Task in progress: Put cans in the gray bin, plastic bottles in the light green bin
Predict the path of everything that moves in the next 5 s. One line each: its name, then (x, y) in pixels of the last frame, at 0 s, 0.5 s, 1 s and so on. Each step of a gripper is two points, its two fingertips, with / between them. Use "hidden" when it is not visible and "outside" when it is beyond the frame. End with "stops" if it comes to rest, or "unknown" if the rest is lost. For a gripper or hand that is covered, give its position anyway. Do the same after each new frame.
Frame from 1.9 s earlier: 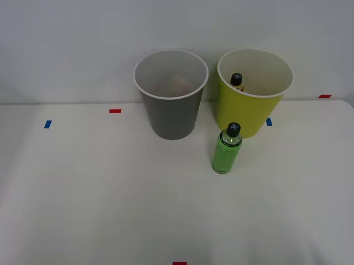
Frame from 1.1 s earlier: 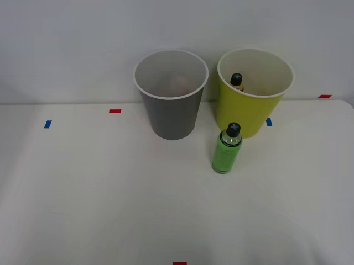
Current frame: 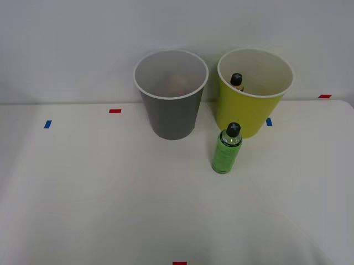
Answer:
robot's right gripper: outside outside outside outside outside/(317, 261) (242, 231)/(281, 222) (219, 190)/(255, 183) (209, 157)/(243, 153) (207, 144)/(240, 141) (202, 139)/(235, 135) (204, 138)/(237, 135)

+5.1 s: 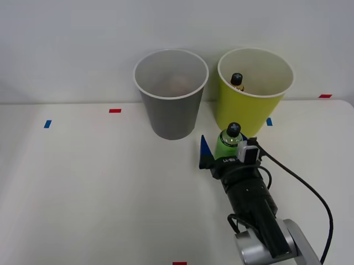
green plastic bottle with black cap: (227, 150) (227, 150) (225, 151) (226, 151) (231, 153) (238, 134) (254, 91) (283, 52) (289, 32) stops
robot's right gripper: (204, 138)/(237, 135) (203, 139)/(236, 135) (212, 139)/(230, 136) (219, 141)/(226, 140) (224, 142)/(231, 141) (229, 122)/(237, 122) (248, 75)/(255, 77) (275, 32)/(282, 35) (285, 14)/(293, 18) (287, 17)/(295, 20) (286, 19)/(294, 21)

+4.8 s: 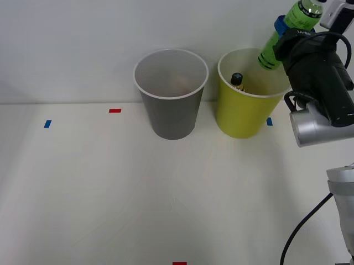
green plastic bottle with black cap: (292, 30) (287, 34) (255, 75) (240, 96) stops
robot's right gripper: (289, 18)/(297, 20) (285, 19)/(293, 21) (273, 16)/(307, 25) (271, 14)/(307, 24) (276, 10)/(312, 20) (294, 42)/(332, 52) (307, 106)/(350, 113) (302, 161)/(346, 166) (305, 219)/(347, 221) (320, 235)/outside (309, 233)/(353, 233)

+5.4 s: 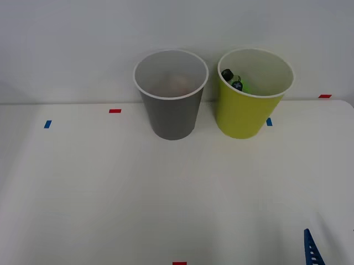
robot's right gripper: (309, 233)/outside (315, 242)/outside (317, 243)/outside (311, 249)/outside stops

